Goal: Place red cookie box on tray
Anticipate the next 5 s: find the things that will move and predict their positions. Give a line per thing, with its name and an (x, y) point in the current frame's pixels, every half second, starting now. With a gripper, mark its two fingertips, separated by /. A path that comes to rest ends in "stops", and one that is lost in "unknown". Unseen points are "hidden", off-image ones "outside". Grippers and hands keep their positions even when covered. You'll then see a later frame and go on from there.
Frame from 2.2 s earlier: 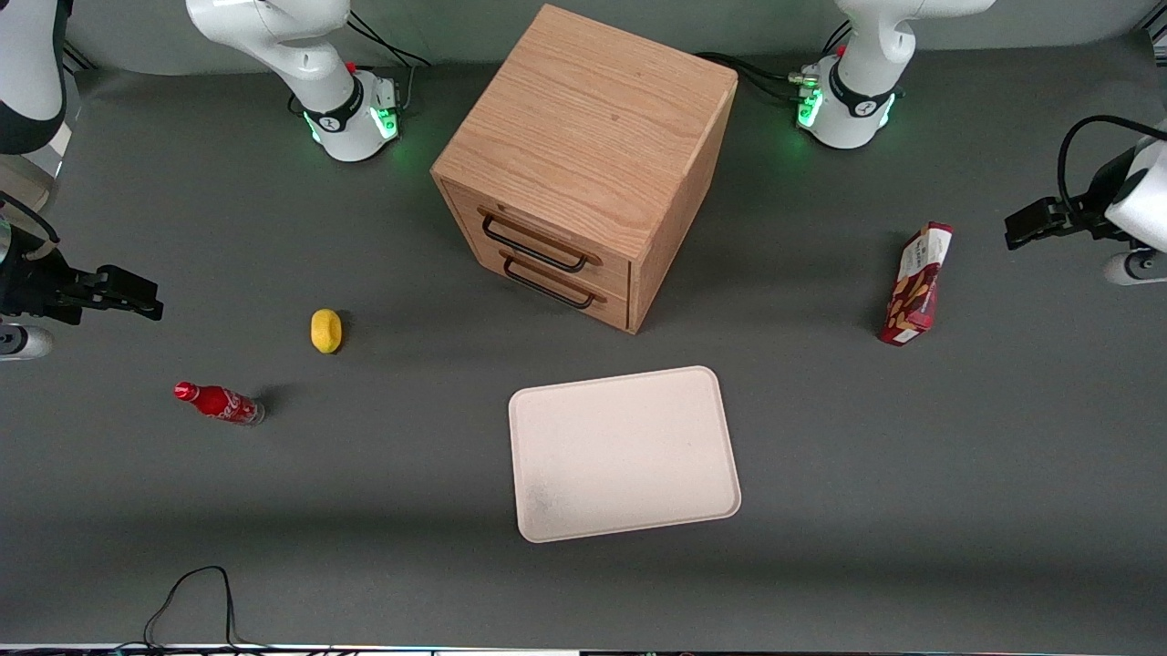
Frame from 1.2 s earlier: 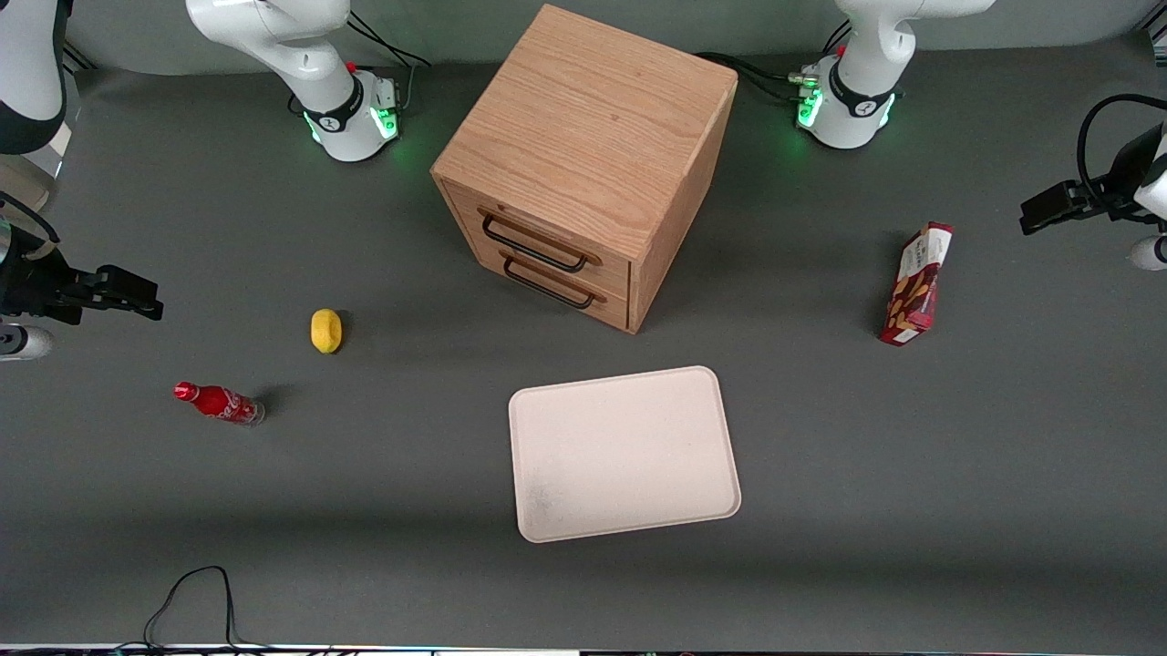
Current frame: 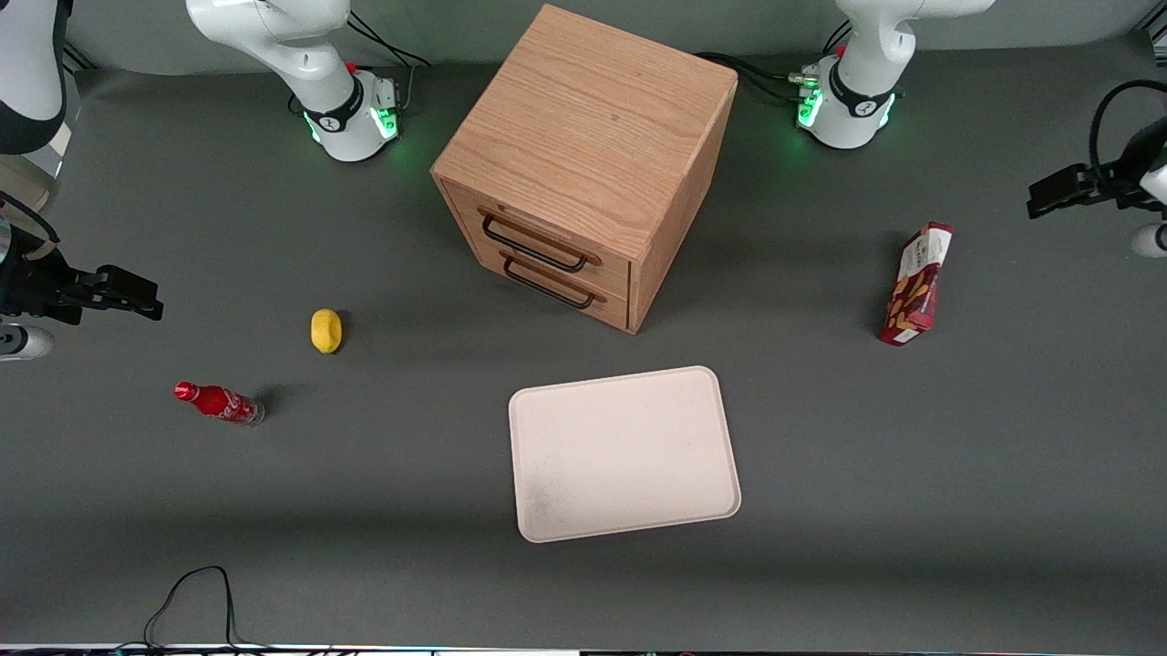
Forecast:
red cookie box: (915, 284) (915, 284) (915, 284) (915, 284) (915, 284) (915, 284) (920, 286) (926, 286) (943, 275) (1021, 229) (1072, 192)
gripper: (1034, 210)/(1116, 201) (1088, 170)/outside (1025, 199)/(1096, 199) (939, 257)/(996, 263) (908, 291)/(959, 299) (905, 293)/(955, 303) (916, 296)/(945, 301) (928, 298)/(932, 299) (936, 291)/(941, 291) (1023, 249)/(1028, 250) (1117, 195)/(1124, 196)

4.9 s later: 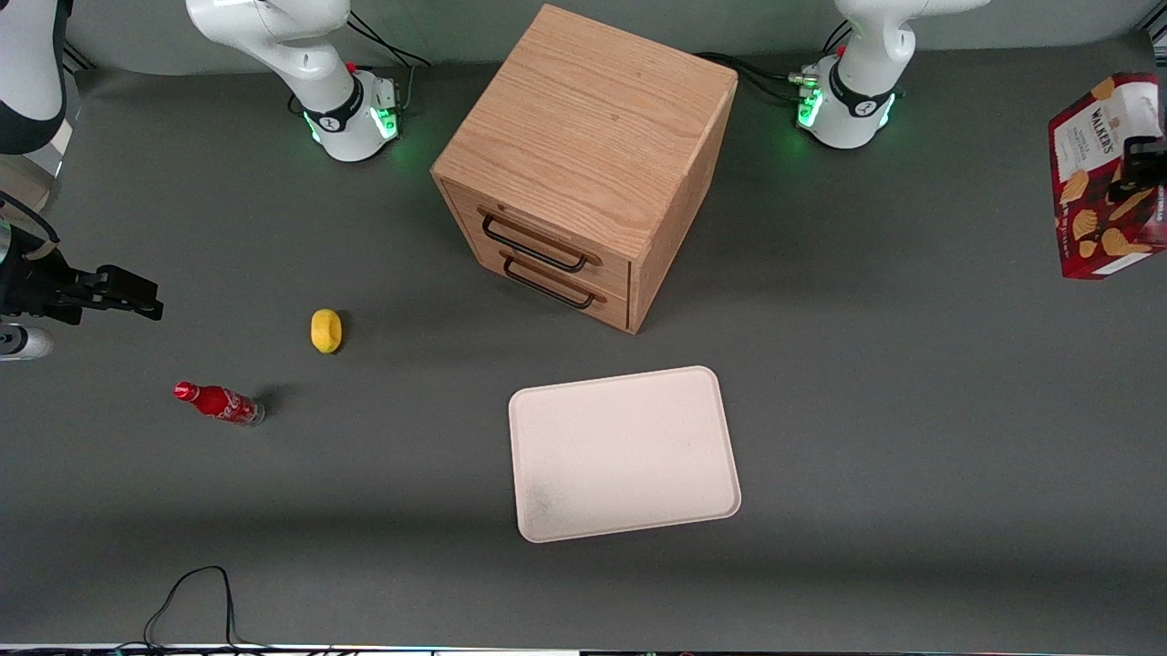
red cookie box: (1107, 175) (955, 250) (808, 324) (728, 389) (710, 425) (710, 438) stops
gripper: (1112, 195)/(1119, 196) (1040, 232)/(1046, 232) (810, 344)/(815, 344) (719, 414)/(724, 412) (714, 444)/(718, 444) (716, 454)/(720, 453) (714, 456)/(720, 455) (695, 459)/(740, 452) (704, 464)/(757, 454) (774, 424)/(836, 416) (910, 307)/(980, 299)

